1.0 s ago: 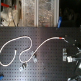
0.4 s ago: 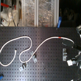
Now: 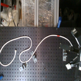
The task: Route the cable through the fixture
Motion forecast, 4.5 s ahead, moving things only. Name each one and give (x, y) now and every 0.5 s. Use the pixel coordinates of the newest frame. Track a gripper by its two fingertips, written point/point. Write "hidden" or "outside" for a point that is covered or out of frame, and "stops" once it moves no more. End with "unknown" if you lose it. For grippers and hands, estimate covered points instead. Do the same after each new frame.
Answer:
white cable with red mark: (29, 48) (29, 48) (28, 48) (28, 48) (28, 48) (28, 48) stops
robot's right gripper: (75, 27)/(75, 26) (71, 30)/(71, 29) (68, 32)/(68, 31) (65, 34)/(65, 33) (62, 35)/(62, 34) (60, 35)/(60, 34) (59, 34)/(59, 33) (58, 35)/(58, 34) (57, 35)/(57, 35) (57, 35)/(57, 34)

